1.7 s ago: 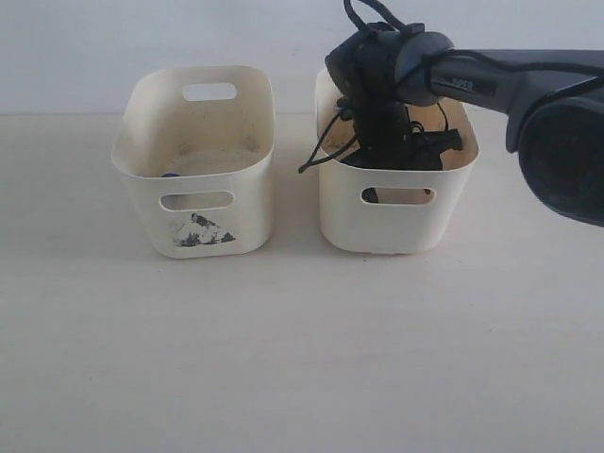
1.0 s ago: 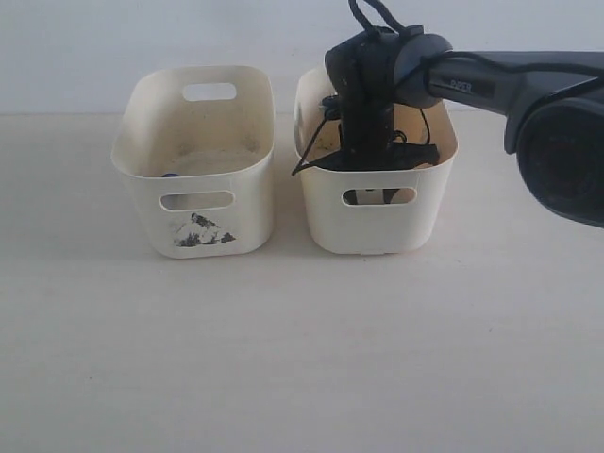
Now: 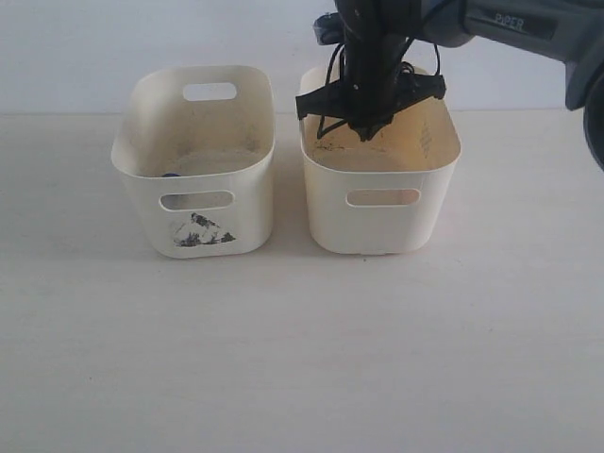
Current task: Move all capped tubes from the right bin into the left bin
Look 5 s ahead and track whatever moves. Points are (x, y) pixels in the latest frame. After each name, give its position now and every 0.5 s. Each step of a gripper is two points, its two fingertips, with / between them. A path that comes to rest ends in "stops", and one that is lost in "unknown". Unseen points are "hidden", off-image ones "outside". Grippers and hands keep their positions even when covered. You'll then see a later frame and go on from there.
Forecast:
robot's right gripper: (363, 136)/(363, 136) (357, 130)/(357, 130) (366, 129)/(366, 129) (314, 149)/(355, 143) (315, 164)/(355, 158) (318, 162)/(359, 156) (327, 136)/(369, 129) (359, 79)/(409, 72) (393, 61)/(447, 55) (416, 118)/(468, 113) (417, 111)/(468, 108)

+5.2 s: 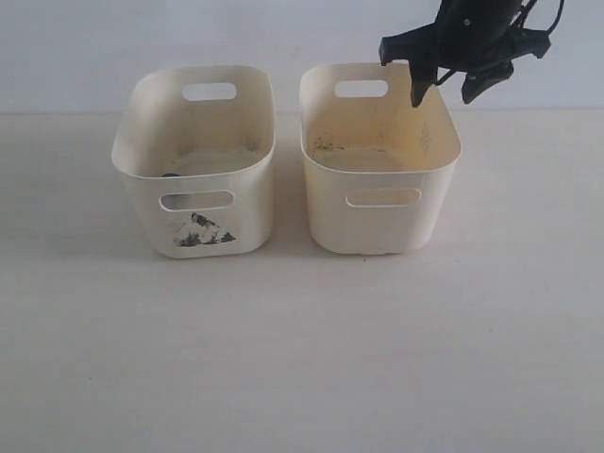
plain cream plastic bin: (380, 159) (380, 159) (380, 159) (380, 159) (380, 158) (373, 156) (366, 154) (361, 154) (365, 154) (369, 154) (371, 155)
robot's right gripper: (410, 98)/(459, 95) (338, 60)/(387, 59) (330, 149)/(378, 148) (365, 171)/(412, 166) (384, 188)/(428, 177) (385, 192)/(428, 180) (356, 170)/(400, 160) (341, 149)/(377, 141) (352, 180)/(392, 171) (361, 177)/(407, 165) (364, 196)/(408, 183)

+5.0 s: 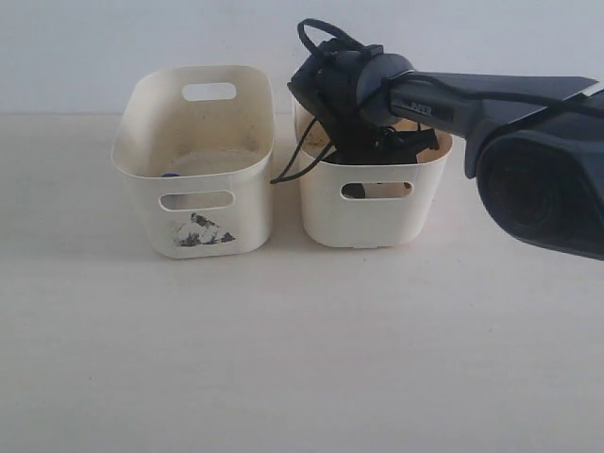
plain cream plastic bin: (371, 155) (378, 155) (386, 155) stops
robot's right gripper: (364, 196)/(408, 183) (373, 195)/(417, 183) (389, 185)/(431, 167) (382, 200)/(422, 181) (373, 203)/(413, 183) (363, 198)/(403, 180) (374, 196)/(413, 174) (403, 186)/(415, 178) (404, 188)/(404, 188) (395, 147)/(407, 141) (388, 184)/(420, 166)

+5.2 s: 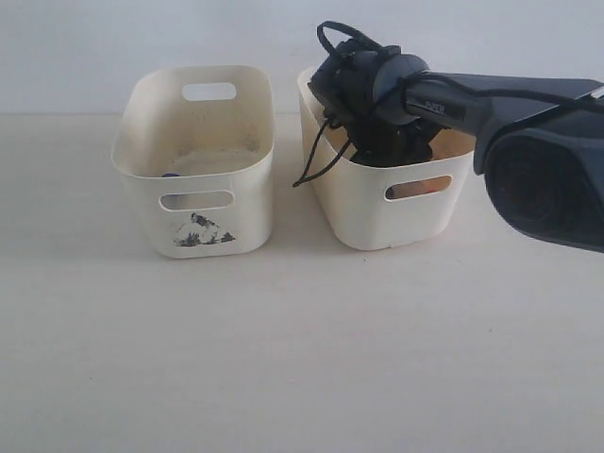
clear tube with orange cap: (422, 192) (419, 185) (393, 131) (339, 62) (292, 105) (245, 148) (208, 175) (196, 174) stops
robot's right gripper: (389, 192)/(421, 173) (399, 192)/(419, 179) (395, 133)/(419, 121) outside/(307, 8) (206, 51)/(235, 60) (197, 86)/(251, 97) (308, 57)/(309, 57) (414, 100)/(414, 100) (593, 177)/(593, 177) outside outside

